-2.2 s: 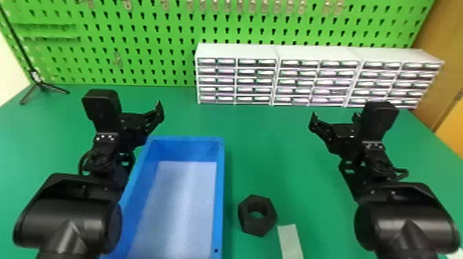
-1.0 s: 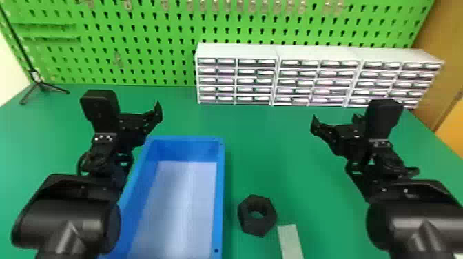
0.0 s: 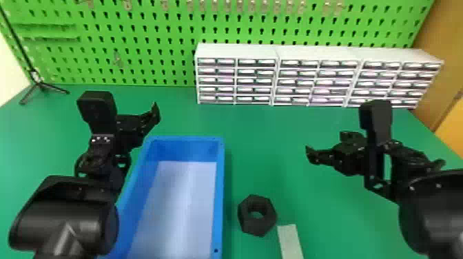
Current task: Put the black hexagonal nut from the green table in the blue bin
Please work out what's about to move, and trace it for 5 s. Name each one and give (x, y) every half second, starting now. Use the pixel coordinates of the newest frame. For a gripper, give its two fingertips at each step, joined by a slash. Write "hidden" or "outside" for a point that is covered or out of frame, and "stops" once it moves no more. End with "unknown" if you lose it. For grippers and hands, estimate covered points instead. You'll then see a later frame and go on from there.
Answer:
robot's left gripper: (114, 103)/(154, 105) (111, 104)/(151, 105) (107, 102)/(147, 104) (104, 101)/(145, 104) (99, 102)/(140, 104) (99, 101)/(140, 104) (100, 100)/(141, 103) (100, 100)/(141, 103) (100, 100)/(141, 103) (101, 99)/(142, 102) (101, 87)/(143, 90)
robot's right gripper: (307, 147)/(338, 135) (293, 173)/(320, 152) (290, 197)/(309, 168) (302, 211)/(315, 177) (295, 225)/(301, 187) (294, 227)/(300, 188) (294, 225)/(299, 187) (295, 224)/(300, 186) (285, 225)/(289, 186) (271, 224)/(275, 183) (264, 225)/(266, 184)

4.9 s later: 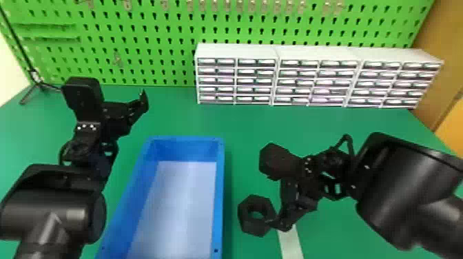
black hexagonal nut: (257, 216) (257, 216) (257, 216) (257, 216) (258, 216) (258, 218) (255, 222) (257, 215) (265, 192) (267, 163) (248, 151)
robot's left gripper: (101, 89)/(142, 92) (102, 76)/(144, 79) (104, 70)/(146, 74) (109, 80)/(150, 83) (111, 89)/(150, 92) (113, 87)/(152, 90) (113, 88)/(152, 91) (113, 90)/(152, 92) (101, 96)/(142, 99) (81, 105)/(123, 107) (76, 111)/(119, 112)
robot's right gripper: (267, 222)/(269, 181) (261, 228)/(262, 187) (257, 243)/(258, 203) (255, 252)/(256, 212) (256, 256)/(257, 216) (252, 258)/(253, 227) (250, 244)/(250, 234) (255, 236)/(255, 227) (262, 211)/(263, 203) (264, 180)/(266, 173) (249, 156)/(251, 148)

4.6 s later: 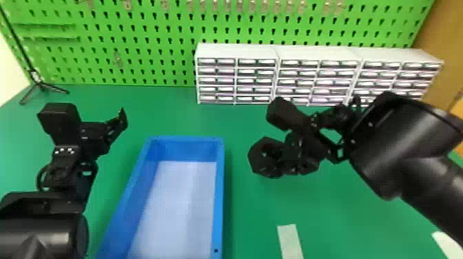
black hexagonal nut: (268, 157) (243, 150) (218, 143) (195, 140) (180, 154) (174, 171) (176, 201) (193, 206) stops
robot's right gripper: (262, 173)/(264, 165) (243, 155)/(245, 147) (214, 148)/(216, 139) (190, 158)/(192, 150) (173, 173)/(175, 164) (170, 181)/(172, 172) (171, 189)/(177, 160) (175, 192)/(183, 152) (177, 186)/(187, 147) (190, 158)/(204, 124) (216, 131)/(235, 104)

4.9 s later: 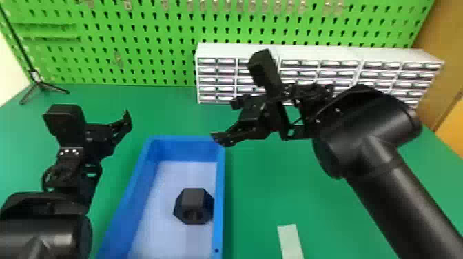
robot's left gripper: (84, 110)/(126, 112) (94, 111)/(134, 113) (102, 110)/(142, 112) (106, 114)/(144, 114) (108, 113)/(146, 114) (110, 113)/(148, 114) (112, 115)/(150, 117) (113, 115)/(151, 117) (112, 118)/(151, 120) (111, 120)/(150, 121) (112, 122)/(150, 123)
robot's right gripper: (210, 135)/(227, 106) (243, 120)/(265, 98) (268, 107)/(297, 94) (282, 106)/(314, 100) (296, 113)/(331, 112) (300, 123)/(337, 125) (298, 127)/(336, 128) (297, 128)/(334, 129) (300, 130)/(337, 131) (301, 131)/(338, 132) (300, 134)/(337, 135)

